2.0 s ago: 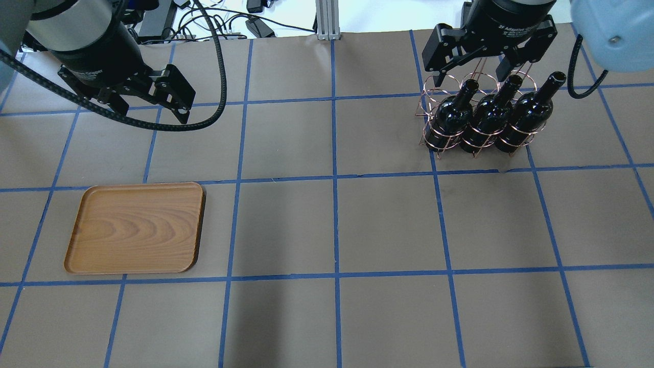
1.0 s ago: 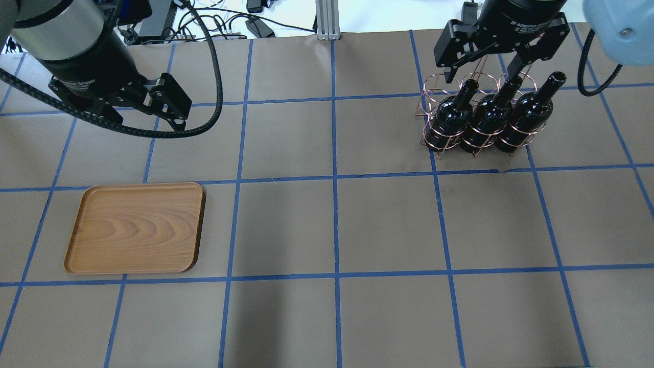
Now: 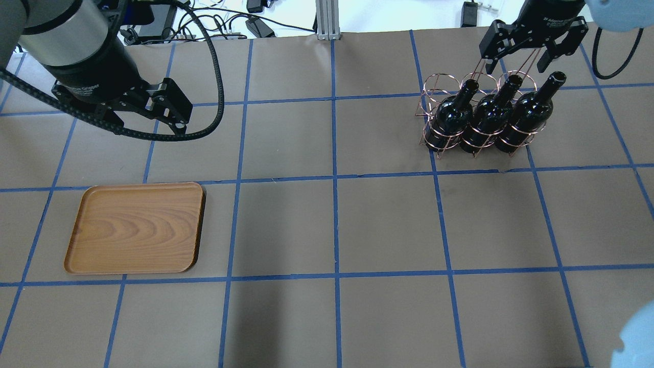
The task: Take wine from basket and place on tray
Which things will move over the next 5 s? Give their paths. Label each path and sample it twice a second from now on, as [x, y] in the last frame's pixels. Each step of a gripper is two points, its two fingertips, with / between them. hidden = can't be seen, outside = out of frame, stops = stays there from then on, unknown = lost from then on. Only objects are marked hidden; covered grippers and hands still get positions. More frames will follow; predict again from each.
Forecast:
dark wine bottle: [489, 118] [489, 118] [490, 117] [500, 96] [451, 123] [396, 154] [340, 185] [271, 220] [248, 233] [242, 237] [239, 240]
robot's left gripper: [123, 129]/[180, 132] [122, 129]/[180, 132] [122, 130]/[180, 134] [123, 131]/[180, 134] [122, 132]/[179, 135] [117, 134]/[176, 139] [113, 133]/[172, 136] [112, 131]/[170, 135] [88, 128]/[147, 127] [82, 128]/[141, 126] [83, 131]/[142, 130]
robot's right gripper: [485, 68]/[532, 67] [483, 80]/[520, 79] [492, 93]/[507, 92] [505, 62]/[522, 61] [527, 49]/[547, 48] [451, 104]/[470, 106] [343, 146]/[361, 150] [262, 191]/[279, 197] [238, 207]/[255, 214] [234, 206]/[259, 216] [229, 202]/[262, 215]

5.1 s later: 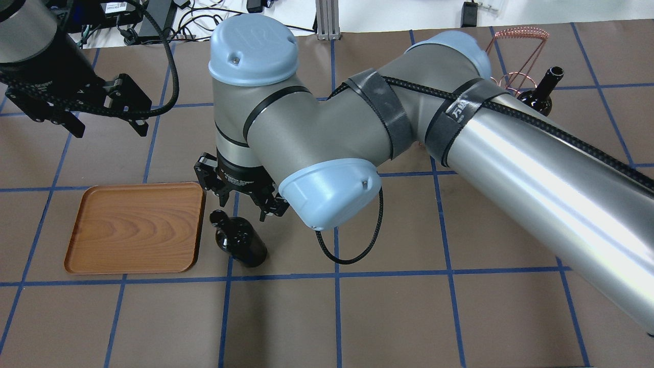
robot's left gripper: [84, 132]/[142, 130] [91, 138]/[148, 137] [126, 160]/[181, 162] [159, 182]/[212, 186] [184, 202]/[234, 208] [191, 211]/[238, 216] [202, 212]/[241, 217] [206, 215]/[238, 218] [209, 217]/[234, 220] [211, 220]/[231, 222] [213, 221]/[230, 223]
robot's right gripper: [228, 200]/[262, 213] [267, 155]/[307, 171] [378, 120]/[425, 127] [453, 96]/[514, 100] [466, 92]/[530, 95] [467, 94]/[531, 98] [456, 78]/[518, 82] [450, 74]/[509, 77] [449, 80]/[508, 82] [450, 80]/[509, 83] [454, 79]/[513, 82]

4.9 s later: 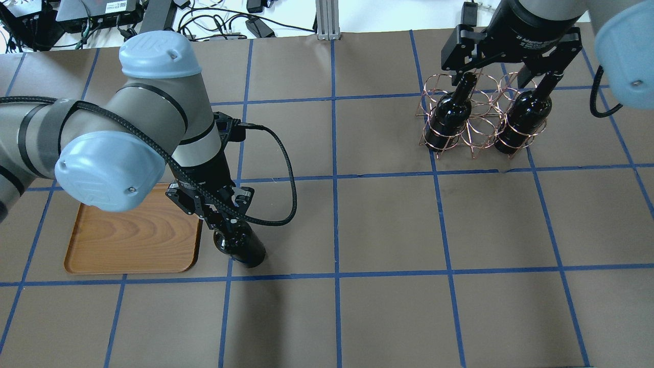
dark wine bottle: [238, 240] [230, 228] [180, 198] [110, 183] [106, 199] [100, 207] [103, 210] stops
robot's left gripper: [213, 221]/[230, 223] [207, 211]/[224, 213] [145, 175]/[164, 177] [55, 160]/[71, 161] [55, 177]/[71, 179] [52, 184]/[67, 186] [55, 186]/[70, 188] [57, 186]/[73, 188] [38, 173]/[79, 179] [32, 154]/[83, 157] [60, 147]/[117, 144]
robot's right gripper: [453, 80]/[511, 82] [460, 80]/[520, 82] [459, 100]/[519, 102] [458, 103]/[518, 105] [445, 103]/[503, 107] [446, 102]/[505, 106] [451, 103]/[510, 106] stops

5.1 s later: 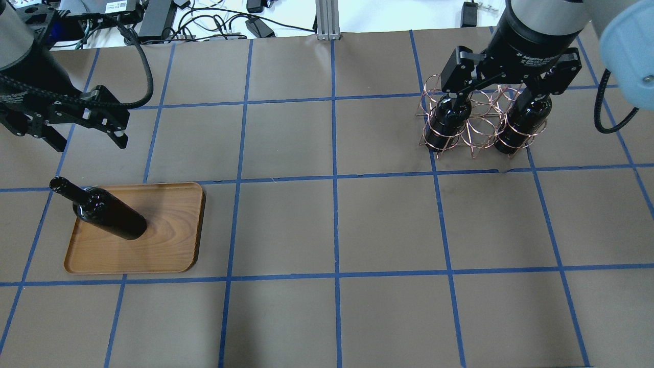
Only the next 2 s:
robot's left gripper: [64, 146]/[121, 143] [80, 146]/[137, 142] [109, 133]/[165, 132] [133, 133]/[188, 132] [132, 134]/[187, 133]

